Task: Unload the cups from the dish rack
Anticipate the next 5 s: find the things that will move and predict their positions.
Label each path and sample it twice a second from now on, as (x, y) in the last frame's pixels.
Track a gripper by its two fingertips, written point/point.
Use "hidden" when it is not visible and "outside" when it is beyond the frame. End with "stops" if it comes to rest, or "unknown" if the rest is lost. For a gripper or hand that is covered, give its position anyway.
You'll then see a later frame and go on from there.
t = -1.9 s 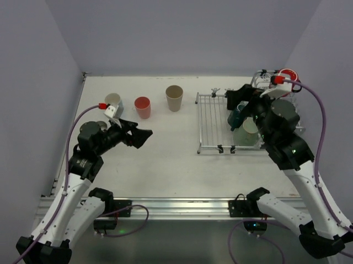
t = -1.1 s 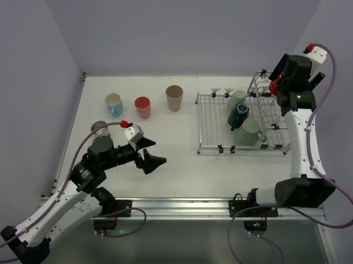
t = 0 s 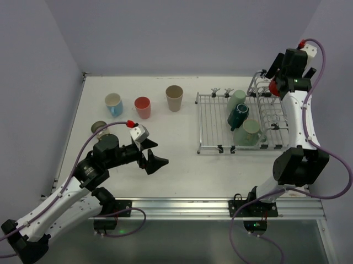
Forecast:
red mug: (284, 83) (282, 83) (277, 83) (272, 83) (257, 84) (221, 96) (195, 111) (184, 115) (169, 117) (151, 123) (138, 128)
robot's left gripper: (158, 145)/(168, 161) (158, 144)/(168, 160) (157, 144)/(168, 159) (156, 142)/(168, 157) (162, 136)/(173, 147) (173, 126)/(182, 133) (180, 120)/(188, 125) (185, 118)/(188, 120) (180, 124)/(181, 124) (154, 127)/(155, 127) (140, 131)/(142, 131)
robot's right gripper: (276, 75)/(296, 84) (276, 75)/(295, 83) (271, 75)/(290, 84) (268, 75)/(285, 85) (263, 71)/(279, 82) (216, 88)/(228, 92) (193, 106)/(200, 110) (183, 111)/(187, 115) (178, 115)/(182, 120) (178, 123)/(184, 127) (182, 126)/(190, 127)

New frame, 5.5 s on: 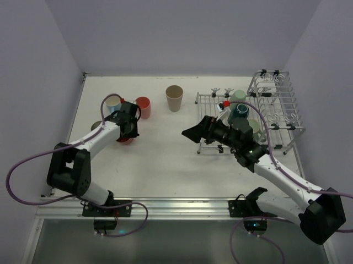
dark teal mug: (238, 116) (238, 116) hidden (238, 116) (238, 116) (238, 116) (237, 116) (234, 115) (229, 114) (226, 112) (221, 107)
robot's left gripper: (132, 135)/(133, 135) (126, 133)/(136, 133) (126, 109)/(144, 110) (132, 124)/(148, 132) (145, 133)/(158, 146) (147, 135)/(160, 149) (147, 135)/(161, 148) (147, 135)/(161, 147) (146, 134)/(160, 145) (150, 134)/(164, 144) (168, 128)/(178, 134)
robot's right gripper: (183, 132)/(193, 131) (189, 130)/(203, 128) (206, 117)/(226, 116) (224, 106)/(245, 106) (230, 104)/(250, 105) (231, 103)/(250, 108) (231, 106)/(250, 111) (228, 105)/(243, 109) (222, 106)/(240, 111) (220, 106)/(236, 110) (217, 95)/(233, 101)

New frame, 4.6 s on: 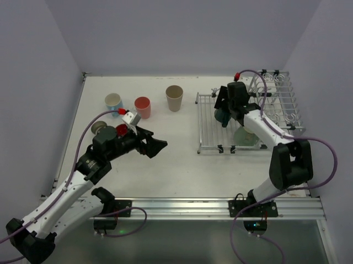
dark teal mug: (225, 112) (220, 106) (211, 107) (204, 109) (193, 109) (175, 115) (160, 125) (152, 133) stops
robot's left gripper: (153, 133)/(166, 143) (171, 126)/(181, 132) (186, 108)/(196, 112) (199, 109)/(204, 111) (193, 112)/(193, 112) (175, 114)/(176, 114) (162, 121)/(163, 121) (159, 136)/(160, 136) (158, 136)/(159, 136) (149, 127)/(162, 130) (144, 116)/(161, 122)
robot's right gripper: (219, 103)/(235, 108) (216, 95)/(231, 101) (210, 96)/(222, 102) (204, 101)/(213, 106) (193, 99)/(199, 105) (185, 104)/(189, 109) (183, 108)/(190, 115) (189, 114)/(200, 118) (194, 115)/(210, 116) (202, 107)/(221, 108) (217, 95)/(236, 97)

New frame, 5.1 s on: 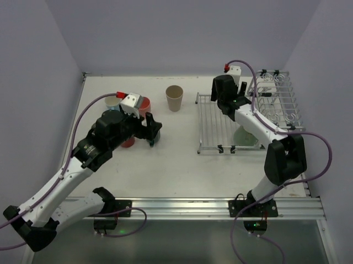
light green tumbler: hidden (237, 101) (236, 102) (236, 103) (233, 102) (219, 99) (193, 118) (185, 121) (164, 90) (145, 86) (138, 90)
robot's left gripper: (144, 118)/(161, 124) (146, 126)/(161, 136) (148, 131)/(162, 141) (148, 131)/(162, 141) (148, 130)/(162, 140) (161, 127)/(172, 134) (177, 126)/(185, 130) (182, 125)/(186, 127) (176, 105)/(177, 105) (147, 87)/(148, 87) (145, 93)/(146, 93)
robot's right gripper: (219, 94)/(238, 97) (227, 94)/(245, 96) (231, 93)/(249, 96) (231, 94)/(247, 98) (231, 95)/(244, 98) (218, 91)/(231, 96) (195, 111)/(200, 113) (188, 116)/(190, 119) (185, 124)/(189, 127) (192, 129)/(203, 128) (197, 133)/(210, 130)

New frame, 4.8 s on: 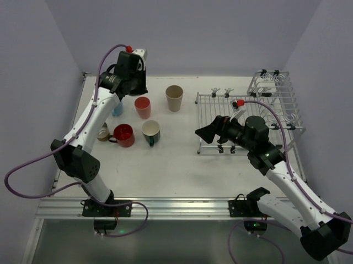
light green tumbler: (138, 88) (139, 92) (140, 96) (141, 100) stops
robot's left gripper: (144, 90)/(145, 90) (146, 96)/(146, 96) (146, 100)/(147, 100) (148, 103)/(148, 103) (146, 104)/(151, 105) (142, 99)/(156, 102) (151, 89)/(168, 93) (215, 120)/(228, 136) (242, 117)/(249, 136) (254, 116)/(259, 135) (253, 119)/(258, 137)
robot's right gripper: (196, 131)/(209, 128) (197, 135)/(210, 132) (197, 134)/(211, 131) (198, 134)/(212, 132) (198, 134)/(212, 132) (199, 133)/(214, 131) (205, 132)/(221, 130) (269, 130)/(283, 118) (260, 134)/(275, 124) (259, 137)/(274, 127) (255, 138)/(271, 128)

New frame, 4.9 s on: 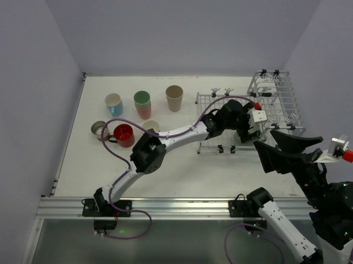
large pale green mug: (247, 134) (247, 134) (246, 133) (243, 129) (238, 120) (219, 102) (217, 93) (212, 99) (214, 107) (211, 113) (201, 119)
robot's left gripper: (254, 119)/(258, 138) (251, 118)/(256, 136) (252, 117)/(257, 135) (250, 118)/(255, 132) (236, 104)/(243, 118) (218, 89)/(228, 100) (208, 75)/(222, 84) (205, 80)/(217, 85) (206, 89)/(216, 92) (199, 94)/(208, 95) (121, 89)/(140, 95)
robot's right gripper: (256, 138)/(272, 128) (253, 137)/(269, 128) (251, 137)/(267, 128) (249, 136)/(265, 127) (240, 131)/(255, 123) (236, 127)/(248, 121) (224, 129)/(234, 127) (213, 125)/(222, 120) (204, 122)/(208, 119) (204, 115)/(204, 114) (198, 121)/(199, 121)

